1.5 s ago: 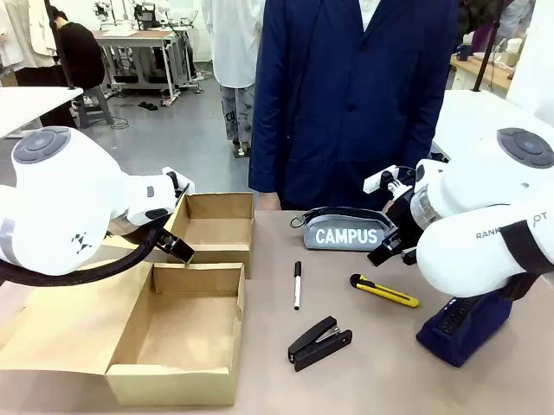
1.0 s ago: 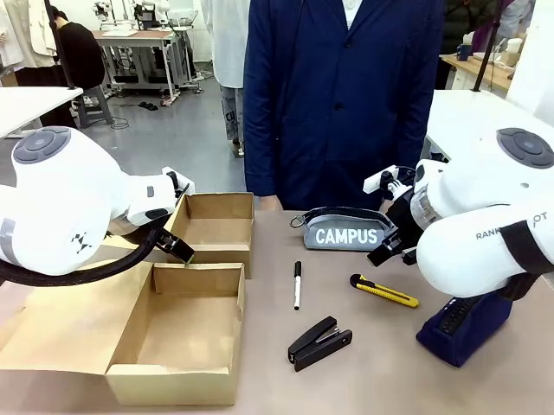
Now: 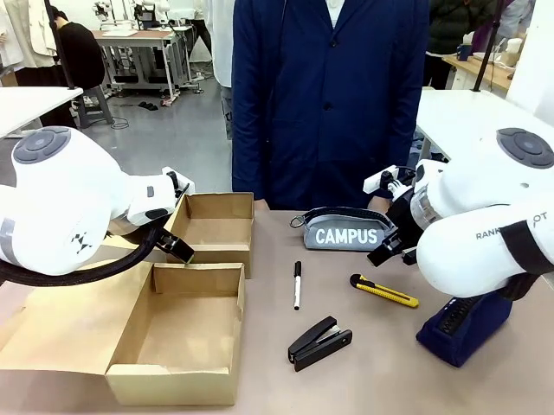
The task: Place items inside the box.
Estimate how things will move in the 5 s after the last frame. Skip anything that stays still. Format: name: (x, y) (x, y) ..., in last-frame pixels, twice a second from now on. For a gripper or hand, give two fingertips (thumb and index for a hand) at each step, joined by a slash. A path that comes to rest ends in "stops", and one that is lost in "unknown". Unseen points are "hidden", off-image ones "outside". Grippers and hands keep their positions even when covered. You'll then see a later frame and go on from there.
black stapler: (320, 344) (320, 344) (320, 344) (320, 344) (320, 344) (320, 344) (320, 344) (323, 327) (294, 280) (210, 225) (208, 230)
hand on the left: (268, 221)/(259, 233) (266, 221)/(256, 232) (264, 220)/(254, 231) (264, 220)/(254, 231) (265, 221)/(256, 232) (292, 179)/(288, 191) (335, 250)/(342, 269) (344, 318)/(356, 340) (306, 272)/(307, 286) (226, 222)/(207, 227) (245, 213)/(233, 221)
robot's left gripper: (191, 260)/(162, 241) (183, 233)/(154, 224) (11, 168)/(16, 199) outside outside stops
robot's right gripper: (398, 240)/(370, 260) (429, 224)/(389, 228) outside outside outside outside outside outside outside outside outside

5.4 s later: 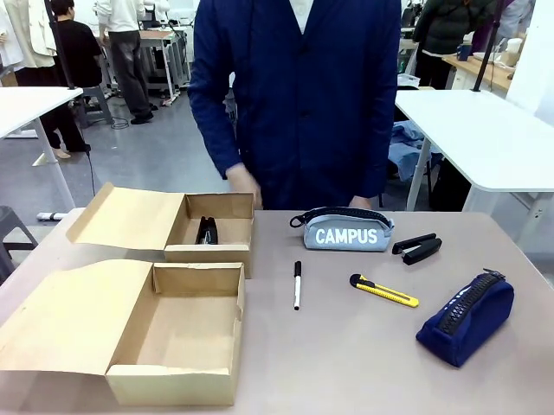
yellow utility knife: (384, 290) (384, 290) (384, 290) (384, 290) (384, 290) (366, 266) (343, 235) (312, 220) (268, 227) (224, 233) (224, 233)
navy pencil case: (467, 318) (467, 318) (465, 316) (466, 318) (467, 319) (467, 320) (467, 321) (477, 319) (499, 314) (522, 309) (500, 318)
hand on the left: (261, 206)/(254, 216) outside outside outside (305, 175)/(305, 186) (315, 186)/(315, 200) (328, 199)/(327, 217) (326, 202)/(325, 220) (303, 189)/(302, 203) (279, 176)/(280, 186) outside
hand on the right: (349, 216)/(355, 227) (350, 215)/(356, 227) (354, 222)/(360, 233) (360, 221)/(366, 231) (365, 219)/(371, 230) (368, 219)/(375, 230) (371, 219)/(377, 230) (371, 220)/(377, 230) (366, 220)/(372, 231) (361, 220)/(367, 231) (352, 215)/(358, 227)
robot's right gripper: outside (525, 305)/outside (489, 287)/(536, 314) (472, 284)/(517, 313) (480, 263)/(529, 295) (457, 281)/(498, 311) (471, 304)/(480, 310) (473, 303)/(481, 309) (485, 299)/(489, 303) outside (528, 309)/(528, 312)

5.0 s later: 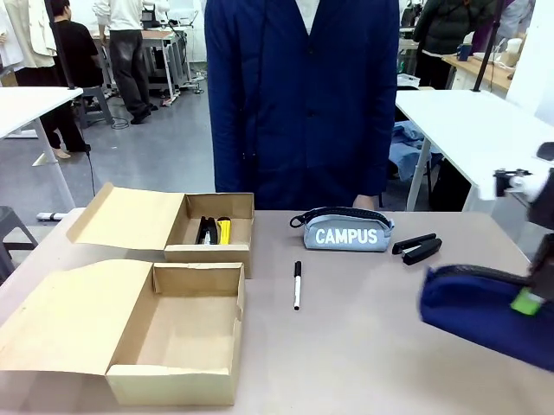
white marker with black cap: (297, 285) (297, 285) (297, 285) (297, 285) (297, 285) (297, 285) (297, 285) (298, 285) (294, 266) hidden hidden
navy pencil case: (500, 318) (498, 318) (496, 318) (450, 309) (277, 298) (217, 299) (193, 303) (184, 313) (183, 318) (185, 319) (193, 321)
hand on the left: outside outside outside outside outside outside outside (306, 299)/(293, 303) (303, 278)/(293, 282) outside outside
hand on the right: (352, 215)/(358, 227) (353, 218)/(360, 229) (355, 222)/(361, 232) (356, 218)/(362, 229) (363, 220)/(369, 231) outside outside outside outside outside outside
robot's right gripper: (528, 309)/(528, 312) (524, 309)/(524, 312) (521, 309)/(520, 312) (480, 299)/(478, 301) (276, 286)/(269, 285) (195, 294)/(189, 293) (200, 282)/(194, 281) (188, 293)/(182, 292) (186, 308)/(181, 307) (203, 308)/(166, 302) (202, 310)/(161, 302)

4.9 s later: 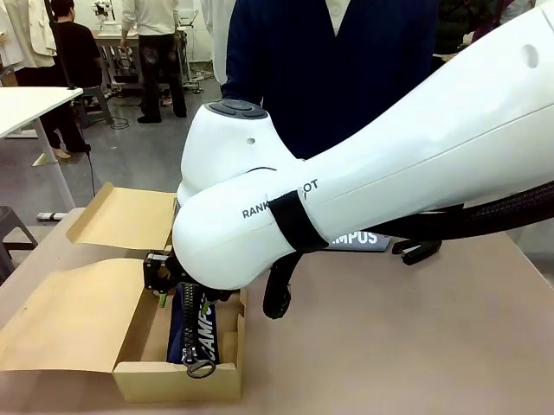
hand on the right: outside outside outside outside outside (349, 214)/(356, 225) (352, 218)/(359, 229) (351, 218)/(358, 229) (354, 216)/(360, 227) (351, 183)/(351, 191) (343, 195)/(349, 208)
robot's right gripper: (206, 309)/(159, 300) (208, 309)/(156, 299) (205, 306)/(152, 295) (276, 268)/(225, 239) (261, 282)/(207, 255) (375, 208)/(340, 154) outside outside outside outside outside

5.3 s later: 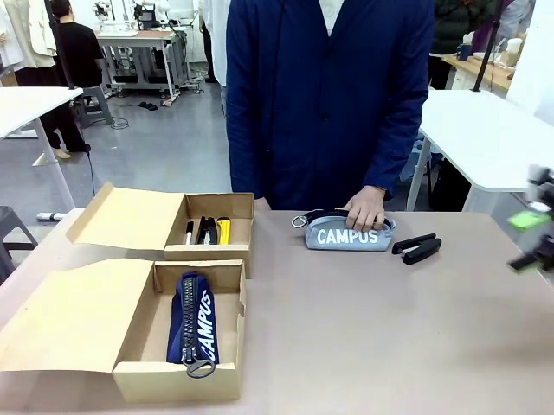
gray pencil case: (349, 231) (308, 225) (267, 220) (226, 214) (229, 221) (231, 226) stops
black stapler: (417, 248) (417, 248) (417, 248) (417, 248) (417, 248) (417, 248) (417, 248) (418, 249) (419, 252) (420, 255) (423, 262)
hand on the left: (271, 216)/(262, 228) (258, 210)/(246, 217) (244, 203)/(229, 205) (231, 197)/(212, 194) (241, 200)/(223, 212) (236, 201)/(224, 218) (240, 201)/(232, 209) (270, 201)/(261, 207) outside outside outside
hand on the right: (338, 210)/(349, 227) (346, 210)/(355, 225) (354, 210)/(362, 223) (363, 210)/(368, 221) (364, 214)/(370, 225) (364, 216)/(370, 228) (360, 217)/(366, 228) (356, 217)/(362, 228) (357, 218)/(363, 229) (358, 218)/(364, 230) (331, 214)/(334, 227)
robot's right gripper: (520, 272)/(521, 228) outside outside (495, 257)/(491, 264) (475, 264)/(469, 268) (442, 215)/(452, 236) (422, 228)/(442, 248) (411, 243)/(432, 262) (423, 257)/(428, 261) (420, 254)/(429, 262) (424, 257)/(431, 265)

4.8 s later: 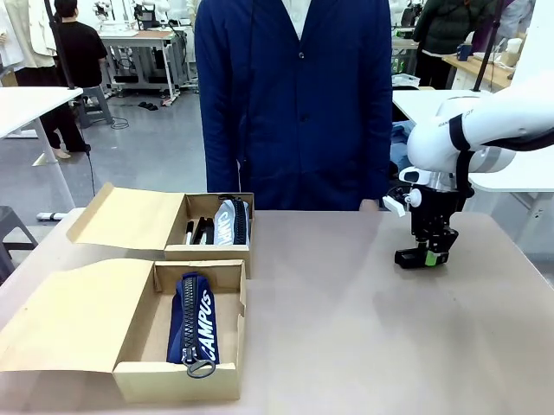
black stapler: (421, 257) (427, 270) (433, 283) (410, 284) (351, 286) (334, 301) (372, 303) (399, 314) (382, 305) (317, 295) (219, 308)
cardboard box with lid: (169, 229) (169, 229) (169, 229) (169, 228) (186, 222) (210, 222) (210, 230) stops
hand on the left: outside outside outside (168, 182)/(174, 198) (171, 167)/(180, 178) (219, 174)/(219, 173) (251, 188)/(239, 191) (253, 187)/(245, 198) (259, 168)/(251, 182) outside outside
hand on the right: (358, 219)/(364, 230) (289, 208)/(288, 223) (221, 197)/(211, 215) (163, 199)/(151, 224) (169, 199)/(152, 228) (225, 195)/(210, 215) (242, 224)/(249, 235) (246, 231)/(256, 240) (272, 210)/(283, 227) (344, 210)/(349, 221) (357, 217)/(364, 228)
robot's right gripper: (420, 257)/(429, 265) (438, 269)/(437, 273) (445, 299)/(439, 296) (419, 292)/(408, 286) (352, 294)/(332, 285) (332, 305)/(309, 298) (390, 314)/(367, 306) (405, 322)/(381, 315) (396, 312)/(372, 306) (320, 293)/(298, 288) (224, 312)/(202, 309)

